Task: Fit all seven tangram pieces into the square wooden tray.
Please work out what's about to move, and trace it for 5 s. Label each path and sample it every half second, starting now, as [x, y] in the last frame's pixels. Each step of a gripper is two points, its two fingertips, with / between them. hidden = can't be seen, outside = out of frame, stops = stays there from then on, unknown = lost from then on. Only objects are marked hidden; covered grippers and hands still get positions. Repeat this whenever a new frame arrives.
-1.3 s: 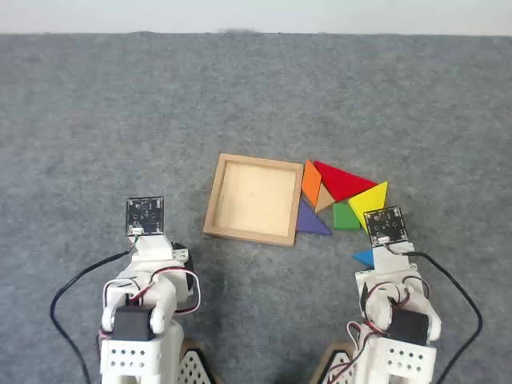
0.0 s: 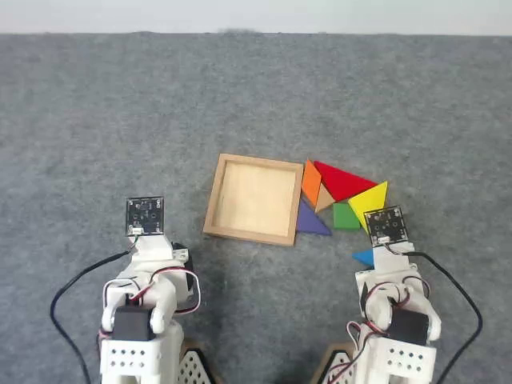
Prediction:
large yellow triangle: [370, 202] [370, 202] [370, 202] [370, 202] [373, 208] [374, 210] [375, 207] [378, 204] [379, 198] [376, 189] [374, 188]
large red triangle: [341, 180] [341, 180] [341, 180] [341, 180] [340, 178] [340, 178] [339, 176] [338, 174] [335, 170] [331, 164] [331, 164]
right gripper: [376, 270]/[384, 269] [368, 249]/[377, 247] [360, 228]/[370, 226] [352, 207]/[362, 204] [354, 205]/[372, 202] [356, 200]/[380, 200] [358, 194]/[385, 196] [361, 190]/[389, 193] stops

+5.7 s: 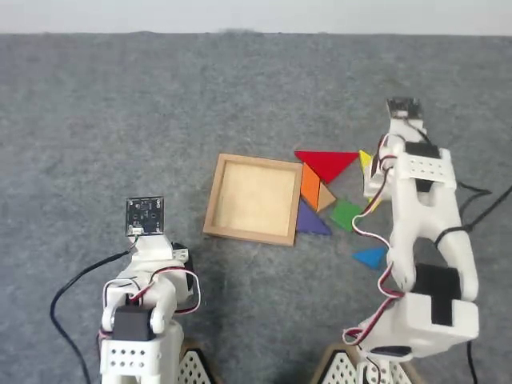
large yellow triangle: [374, 178] [377, 176] [380, 173] [382, 170] [383, 169] [383, 168] [372, 177] [359, 187] stops
large red triangle: [327, 163] [327, 163] [327, 163] [327, 163] [327, 163] [327, 163] [322, 163] [314, 163] stops
orange parallelogram: [310, 186] [310, 186] [310, 186] [310, 186] [310, 186] [310, 186] [308, 191] [305, 197] stops
right gripper: [369, 179]/[392, 179] [370, 177]/[393, 174] [371, 175]/[394, 168] [372, 174]/[395, 164] [372, 173]/[394, 162] [372, 173]/[394, 161] [363, 180]/[385, 169] [347, 192]/[369, 179] [348, 191]/[371, 177] [352, 188]/[375, 173] [349, 185]/[372, 172]

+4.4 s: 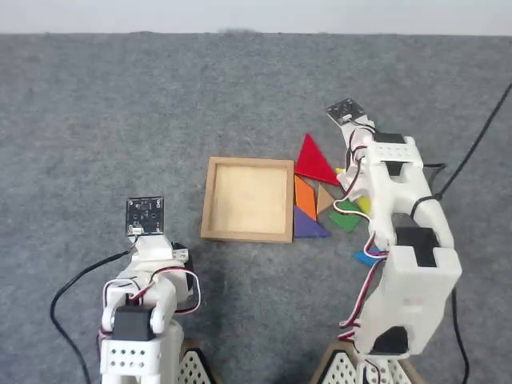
large yellow triangle: [362, 186] [361, 187] [361, 188] [360, 190] [359, 186] [359, 184] [357, 180] [357, 177] [358, 177] [364, 173] [369, 176]
right gripper: [353, 188]/[375, 174] [349, 186]/[373, 172] [346, 184]/[370, 170] [342, 182]/[368, 169] [348, 187]/[371, 173] [350, 188]/[371, 173] [349, 186]/[369, 170] [348, 184]/[368, 168] [349, 182]/[368, 166] [341, 176]/[360, 163] [336, 173]/[360, 160]

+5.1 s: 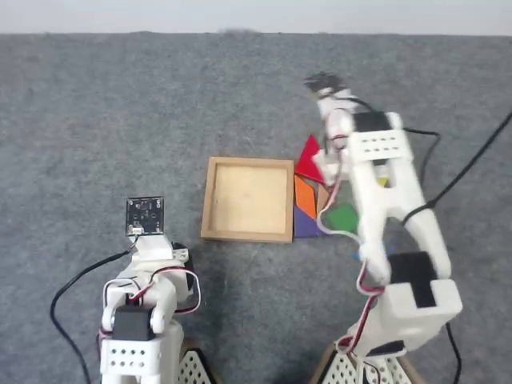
large yellow triangle: [370, 178] [368, 180] [366, 183] [362, 182] [358, 180] [358, 180] [357, 180] [357, 178] [359, 177] [369, 185] [376, 191]
right gripper: [335, 172]/[361, 159] [343, 177]/[368, 164] [351, 182]/[374, 168] [338, 179]/[362, 165] [325, 176]/[350, 161] [337, 191]/[358, 172] [350, 191]/[367, 171] [351, 187]/[367, 167] [352, 184]/[367, 166] [360, 178]/[377, 164] [367, 174]/[387, 166]

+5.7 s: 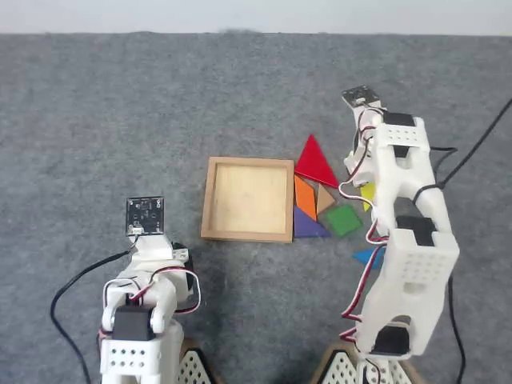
large yellow triangle: [372, 181] [367, 185] [357, 180] [279, 190] [240, 200] [241, 198] [239, 196] [236, 194] [224, 194] stops
right gripper: [360, 174]/[382, 166] [356, 178]/[375, 170] [348, 174]/[366, 166] [270, 182]/[288, 177] [236, 187]/[255, 186] [244, 185]/[263, 184] [253, 195]/[269, 191] [262, 204]/[276, 198] [248, 204]/[259, 198] [261, 210]/[271, 205] [328, 208]/[342, 202]

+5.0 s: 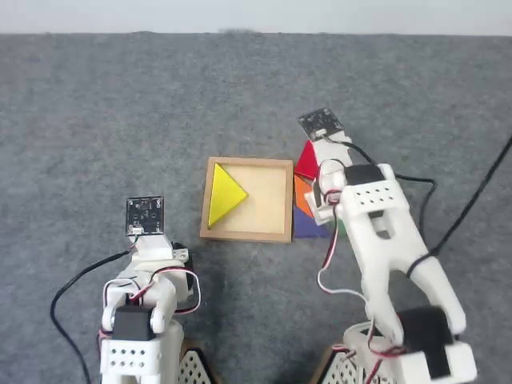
large red triangle: [315, 166] [315, 166] [315, 165] [317, 162] [323, 159] [327, 156] [328, 155] [333, 155] [331, 159] [307, 172] [284, 186]
right gripper: [328, 208]/[342, 202] [313, 164]/[336, 154] [305, 161]/[329, 149] [305, 163]/[327, 151] [309, 164]/[331, 153] [313, 158]/[336, 152] [314, 153]/[338, 151] [319, 153]/[341, 151] [318, 156]/[338, 154] [295, 172]/[314, 166] [272, 189]/[290, 179]

